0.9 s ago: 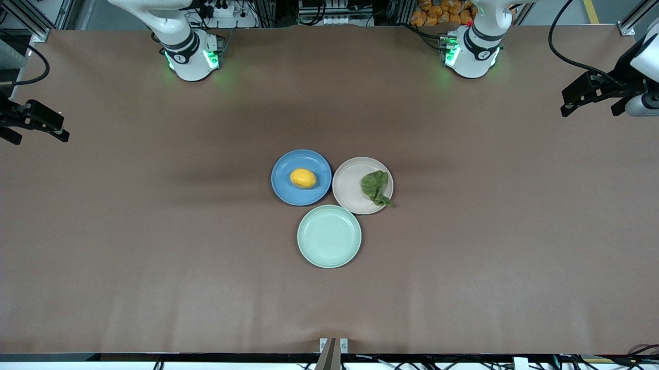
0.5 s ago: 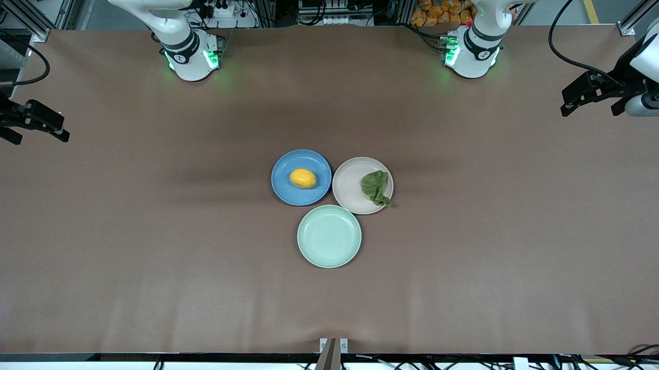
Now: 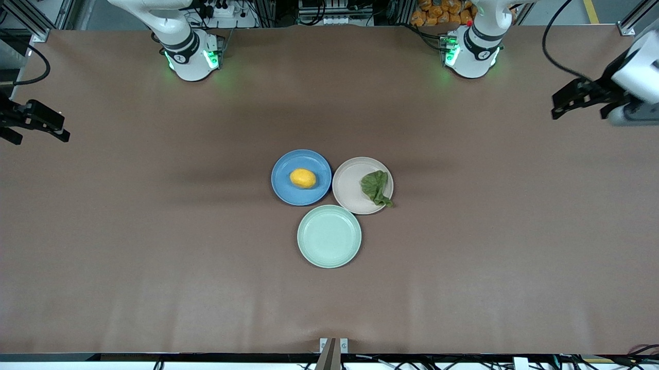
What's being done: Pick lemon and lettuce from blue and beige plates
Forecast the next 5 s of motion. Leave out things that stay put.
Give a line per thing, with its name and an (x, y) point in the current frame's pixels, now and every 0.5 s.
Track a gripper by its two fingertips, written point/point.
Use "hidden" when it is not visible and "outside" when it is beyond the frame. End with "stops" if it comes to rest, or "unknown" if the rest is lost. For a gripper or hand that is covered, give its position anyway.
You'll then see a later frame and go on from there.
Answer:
yellow lemon: (303, 179) (303, 179) (303, 179) (303, 179) (303, 179) (303, 179) (303, 179) (303, 179) (300, 180) (294, 184) (287, 187)
robot's left gripper: (555, 116)/(600, 115) (501, 148)/(539, 147) (432, 176)/(464, 169) (392, 196)/(420, 185) (368, 197)/(392, 186) (364, 192)/(384, 182) (367, 193)/(386, 184) (375, 190)/(378, 188) (380, 197)/(381, 197) (433, 207)/(434, 206) (486, 210)/(487, 210)
robot's right gripper: (24, 141)/(67, 138) (39, 147)/(81, 144) (98, 171)/(135, 168) (173, 178)/(207, 180) (218, 185)/(249, 186) (250, 179)/(279, 180) (277, 180)/(305, 180) (288, 180)/(314, 179) (291, 180)/(316, 178) (292, 181)/(316, 180) (287, 185)/(311, 186)

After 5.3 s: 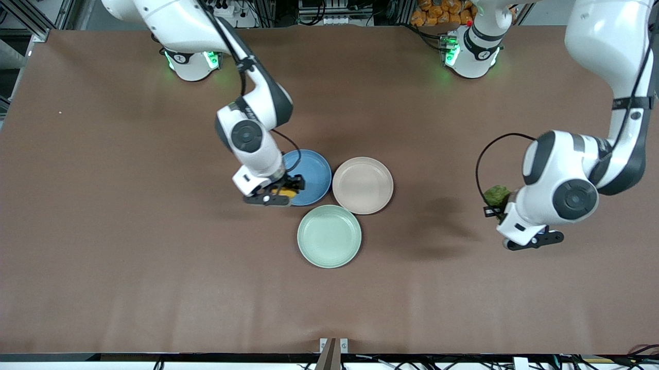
yellow lemon: (284, 189) (245, 205) (206, 219) (163, 236) (154, 240) stops
green lettuce leaf: (499, 202) (493, 210) (476, 210) stops
robot's left gripper: (497, 210)/(498, 209) (495, 211)/(502, 209) (489, 220)/(519, 215) (514, 202)/(553, 196) (527, 168)/(571, 162) (553, 149)/(597, 143) (564, 143)/(608, 136) (562, 141)/(606, 134) (563, 141)/(607, 135) (558, 138)/(604, 136) (556, 137)/(600, 135)
robot's right gripper: (271, 189)/(296, 190) (233, 203)/(260, 204) (192, 218)/(219, 218) (149, 237)/(175, 235) (142, 241)/(168, 239) (140, 241)/(168, 239) (132, 240)/(161, 238) (117, 219)/(147, 216) (111, 190)/(142, 188) (73, 168)/(109, 166) (48, 143)/(89, 142)

